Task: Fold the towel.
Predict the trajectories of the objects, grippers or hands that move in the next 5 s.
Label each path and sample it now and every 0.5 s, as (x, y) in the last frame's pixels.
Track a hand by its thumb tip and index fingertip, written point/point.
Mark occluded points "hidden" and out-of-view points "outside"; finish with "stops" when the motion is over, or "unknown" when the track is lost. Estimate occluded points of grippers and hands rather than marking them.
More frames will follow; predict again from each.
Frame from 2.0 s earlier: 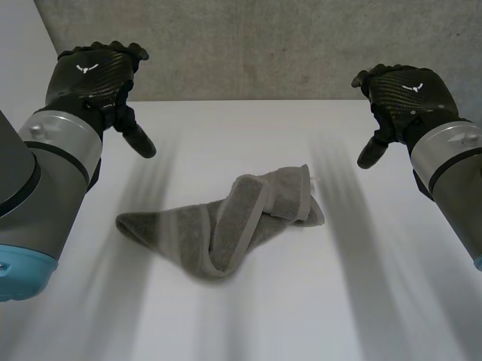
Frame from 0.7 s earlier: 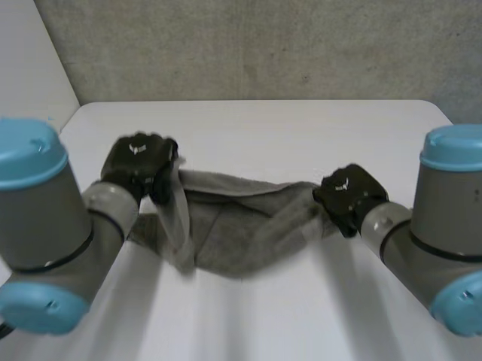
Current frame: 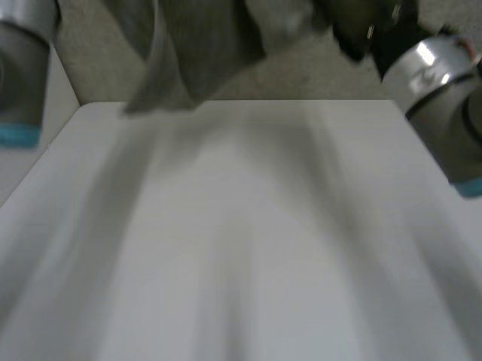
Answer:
grey towel: (207, 26) (235, 127) (258, 209) (258, 210) (259, 185) (255, 102) (241, 115) (239, 169) (239, 190) (237, 196) (239, 197)
left robot hand: outside outside (135, 206)/(145, 179) (130, 208)/(140, 182) (90, 150)/(98, 123) outside (123, 133)/(133, 111) (123, 185)/(143, 139) (142, 227)/(163, 166) (149, 241)/(162, 183) (138, 253)/(144, 201)
right robot hand: (337, 38)/(320, 11) (362, 140)/(329, 93) (372, 219)/(332, 162) (327, 203)/(311, 180) (343, 154)/(324, 138) outside (331, 150)/(319, 125) (334, 192)/(318, 169) (335, 221)/(317, 200) (333, 225)/(316, 204) (330, 230)/(314, 209)

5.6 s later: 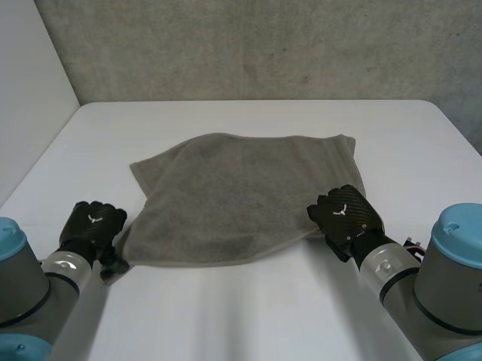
grey towel: (241, 199) (241, 193) (240, 192) (240, 193) (241, 194) (244, 193) (257, 210) (259, 210) (260, 202) (261, 203) (255, 189)
left robot hand: (124, 268)/(122, 223) (107, 258)/(114, 220) (106, 258)/(116, 218) (118, 263)/(127, 226) (123, 254)/(133, 217) (101, 215)/(109, 175) (118, 250)/(131, 213) (121, 250)/(136, 202) (129, 253)/(146, 202) (145, 255)/(165, 210) (139, 225)/(154, 191)
right robot hand: (326, 235)/(311, 215) (328, 232)/(313, 212) (339, 225)/(326, 203) (353, 218)/(341, 193) (353, 215)/(340, 190) (360, 203)/(343, 174) (360, 238)/(342, 209) (379, 244)/(363, 220) (398, 229)/(386, 205) (399, 218)/(391, 190) (393, 198)/(400, 164)

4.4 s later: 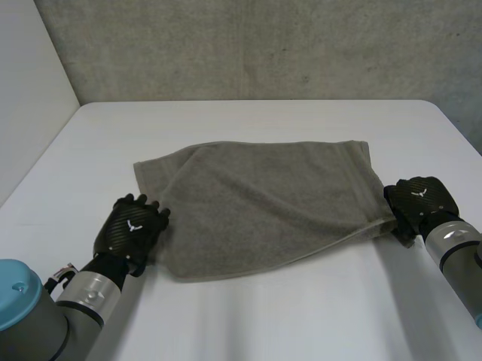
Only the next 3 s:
grey towel: (261, 205) (258, 193) (244, 174) (230, 156) (221, 148) (235, 182) (241, 196)
left robot hand: (145, 262)/(166, 214) (142, 230)/(157, 196) (129, 202)/(142, 171) (117, 174)/(127, 146) (111, 165)/(118, 138) (127, 228)/(138, 199) (141, 249)/(154, 212)
right robot hand: (400, 223)/(388, 196) (398, 202)/(406, 166) (375, 183)/(376, 155) (351, 165)/(345, 143) (335, 160)/(322, 143) (344, 207)/(329, 187) (346, 229)/(332, 207)

